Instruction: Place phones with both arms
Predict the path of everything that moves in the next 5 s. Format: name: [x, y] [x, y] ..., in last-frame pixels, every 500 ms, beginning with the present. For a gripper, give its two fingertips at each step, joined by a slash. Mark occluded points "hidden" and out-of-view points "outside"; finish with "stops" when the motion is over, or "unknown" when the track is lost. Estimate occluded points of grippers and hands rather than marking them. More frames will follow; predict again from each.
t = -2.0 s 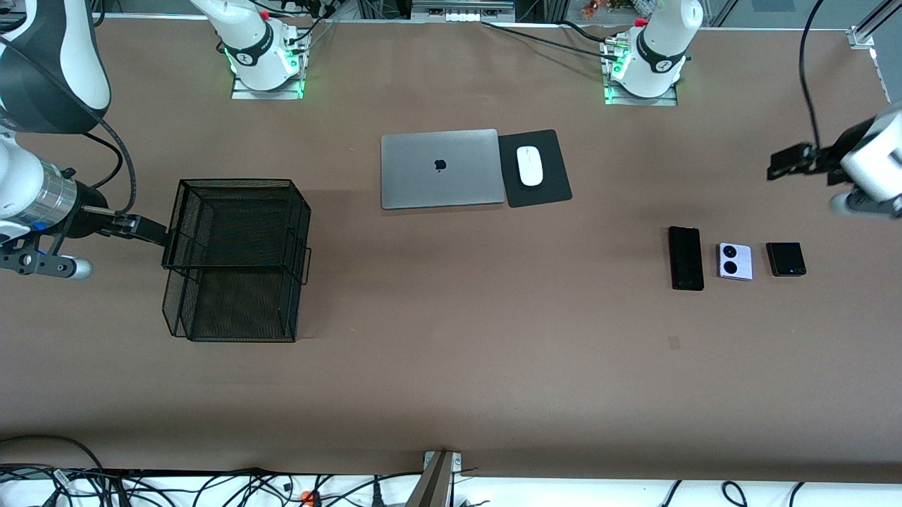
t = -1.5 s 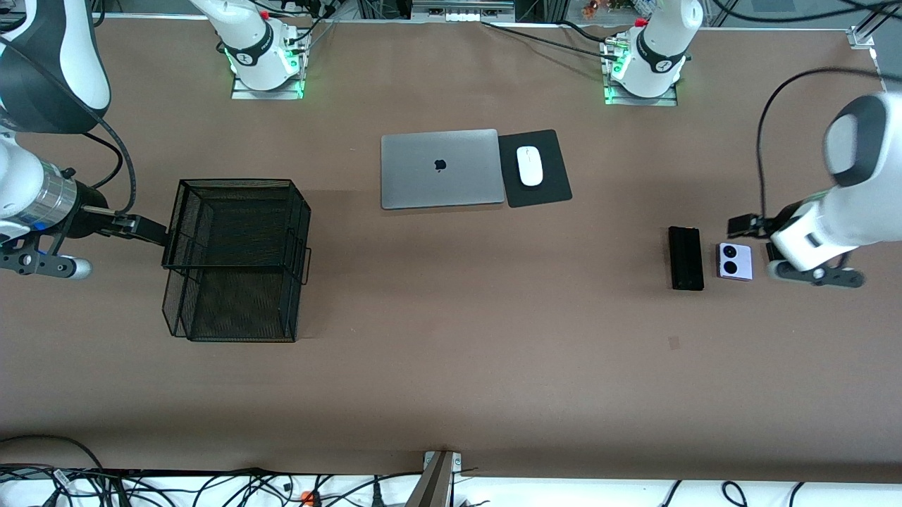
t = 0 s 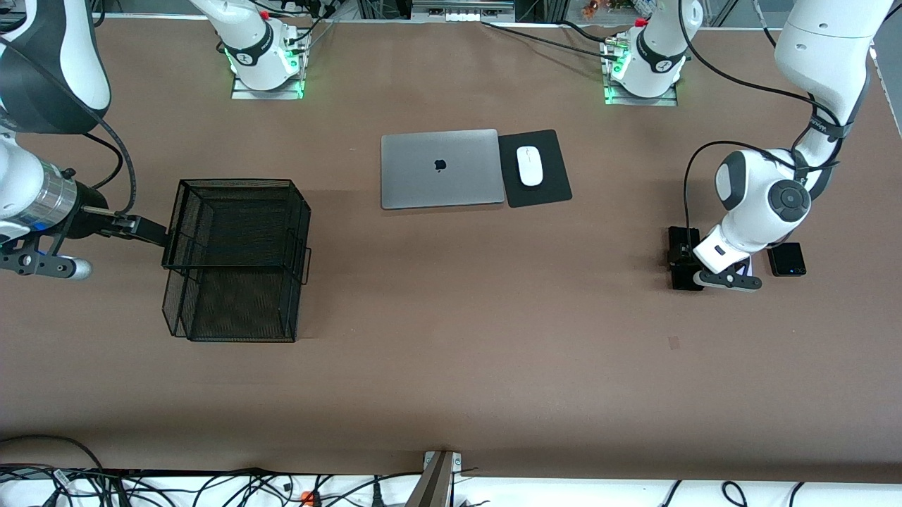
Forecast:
long black smartphone: [685, 258] [686, 258] [687, 258] [689, 258] [678, 261] [637, 269] [568, 269] [483, 264] [450, 265] stops
robot's left gripper: [673, 267]/[709, 273] [672, 266]/[708, 270] [674, 268]/[704, 270] [675, 268]/[704, 270] [674, 271]/[704, 272] [643, 281]/[674, 281] [546, 277]/[577, 276] [461, 271]/[491, 271] [436, 272]/[466, 273] [435, 284]/[471, 282] [459, 289]/[496, 283]

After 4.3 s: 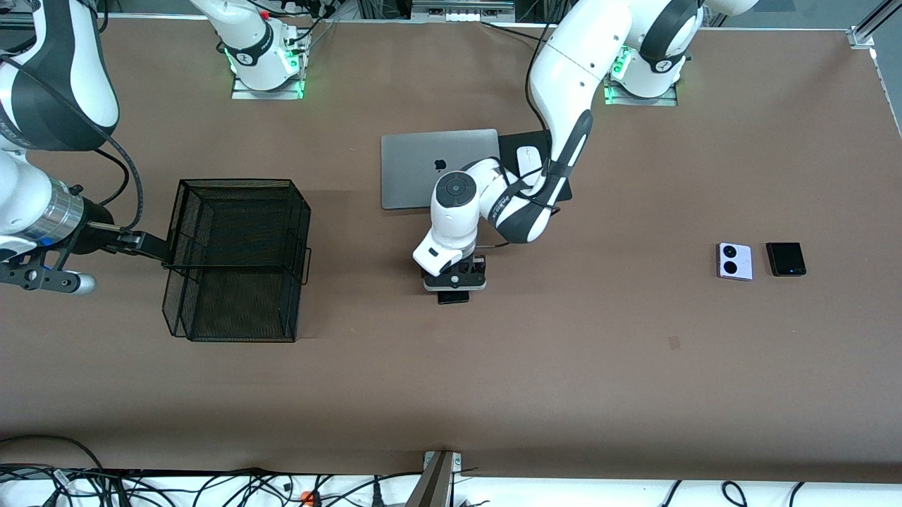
robot's left gripper: [435, 281]/[467, 280] [447, 287]/[484, 282] [501, 283]/[540, 282] [582, 265]/[622, 270] [651, 266]/[691, 272] [701, 259]/[741, 267] [721, 256]/[761, 261] [718, 255]/[757, 258] [716, 260]/[753, 262] stops
robot's right gripper: [119, 249]/[167, 258] [119, 249]/[167, 258] [119, 249]/[167, 258] [123, 249]/[171, 257] [145, 243]/[193, 253] [297, 231]/[341, 241] [394, 248]/[435, 248] [421, 257]/[460, 253] [431, 265]/[467, 259] stops

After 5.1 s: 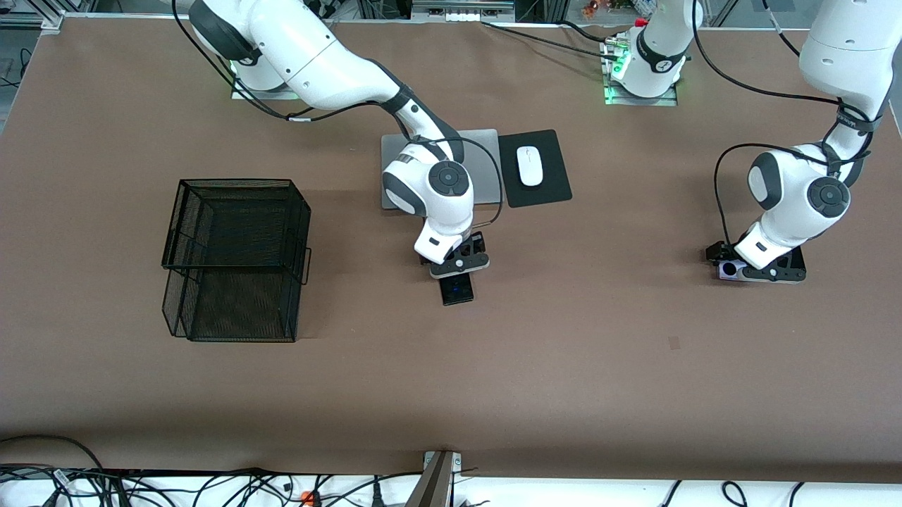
long black smartphone: [452, 270] [452, 270] [454, 272] [455, 273] [455, 273] [454, 275] [434, 286] [357, 296] [227, 273] [167, 221] [189, 198]
lilac folded phone: [734, 261] [734, 265] [733, 269] [730, 272] [726, 274] [722, 275] [721, 275] [720, 275] [711, 276] [684, 281] [642, 289]
robot's left gripper: [714, 263]/[747, 265] [716, 265]/[748, 267] [720, 267]/[753, 270] [708, 274]/[740, 275] [705, 275]/[738, 276] [703, 275]/[735, 276] [702, 275]/[734, 276] [701, 276]/[733, 276] [698, 277]/[731, 277] [661, 283]/[693, 281] [638, 291]/[669, 286]
robot's right gripper: [435, 266]/[470, 259] [434, 267]/[469, 260] [436, 268]/[470, 261] [439, 269]/[468, 263] [439, 269]/[468, 263] [439, 270]/[468, 263] [425, 282]/[455, 277] [352, 286]/[388, 287] [186, 264]/[230, 267] [148, 207]/[188, 210] [176, 184]/[211, 187]

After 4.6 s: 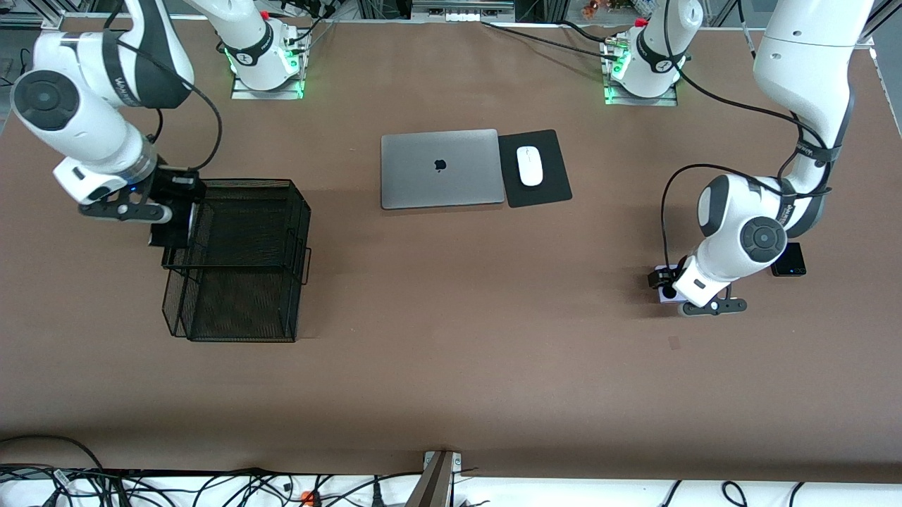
long black smartphone: [173, 208] [194, 195] [203, 198] [205, 208] [206, 216] stops
lilac folded phone: [674, 283] [631, 291] [548, 286] hidden hidden hidden hidden [455, 275] stops
robot's left gripper: [655, 285]/[687, 282] [615, 294]/[646, 286] [534, 287]/[565, 279] [453, 264]/[485, 264] [440, 271]/[471, 274] [435, 274]/[471, 275] [466, 283]/[505, 281] [589, 276]/[631, 282] [699, 276]/[744, 286] [761, 268]/[805, 274] [777, 260]/[817, 263]
robot's right gripper: [159, 197]/[197, 200] [179, 183]/[214, 186] [189, 189]/[223, 192] [191, 199]/[225, 202] [190, 207]/[224, 210] [181, 208]/[222, 213] [156, 204]/[200, 210] [175, 211]/[218, 217] [292, 225]/[333, 236] [402, 269]/[440, 280] [434, 275]/[471, 279]

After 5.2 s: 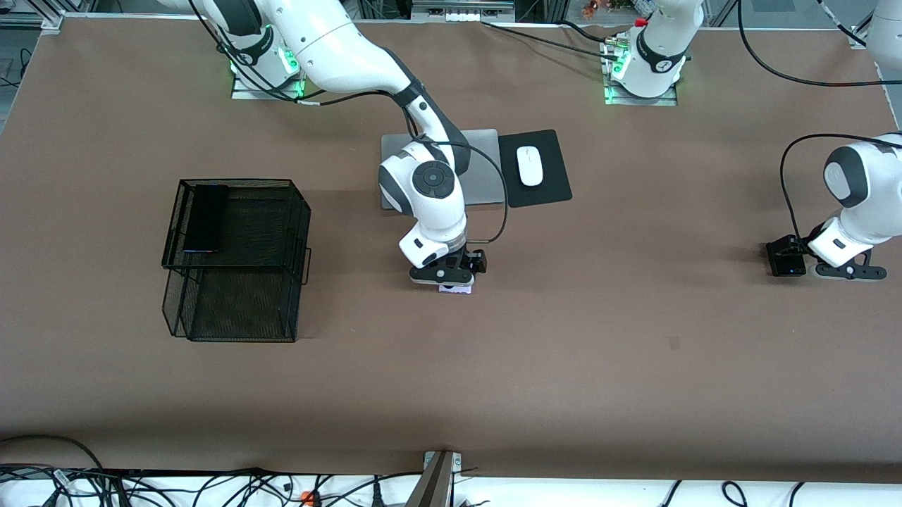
lilac folded phone: [455, 275] [455, 275] [455, 275] [455, 275] [455, 275] [448, 279] [439, 285] [368, 284] [272, 254] [240, 215] [243, 205]
small black folded phone: [785, 258] [785, 258] [785, 258] [784, 258] [784, 259] [784, 263] [785, 268] [752, 278] [685, 279] [590, 266] [517, 258]
robot's left gripper: [778, 256]/[818, 259] [773, 256]/[812, 257] [770, 257]/[807, 256] [765, 259]/[801, 258] [767, 260]/[798, 259] [768, 262]/[797, 259] [767, 269]/[796, 265] [744, 280]/[773, 275] [672, 283]/[702, 275] [575, 264]/[606, 259] [494, 251]/[524, 246]
robot's right gripper: [435, 274]/[472, 277] [436, 280]/[473, 282] [437, 281]/[473, 282] [437, 281]/[474, 282] [438, 282]/[473, 282] [440, 283]/[471, 282] [429, 290]/[460, 290] [350, 290]/[388, 291] [240, 262]/[280, 263] [219, 216]/[255, 219] [231, 207]/[264, 210]

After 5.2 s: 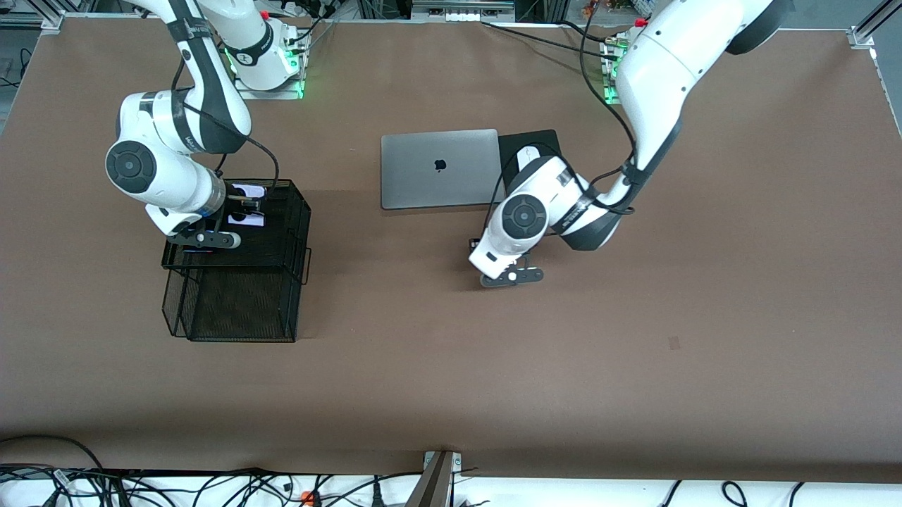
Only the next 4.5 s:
small black folded phone: [490, 256] hidden hidden hidden [464, 277] stops
robot's left gripper: [481, 250]/[511, 247] [440, 247]/[470, 248] [439, 264]/[469, 265] [444, 275]/[473, 276] [439, 278]/[474, 276] [465, 281]/[502, 275] [571, 274]/[616, 267] [684, 246]/[738, 243] [723, 205]/[780, 200] [734, 206]/[791, 200]
robot's right gripper: [231, 211]/[264, 214] [231, 218]/[264, 221] [233, 222]/[266, 226] [230, 223]/[268, 228] [212, 231]/[252, 236] [205, 229]/[246, 234] [206, 227]/[247, 232] [229, 236]/[271, 239] [347, 256]/[390, 262] [421, 276]/[461, 280]

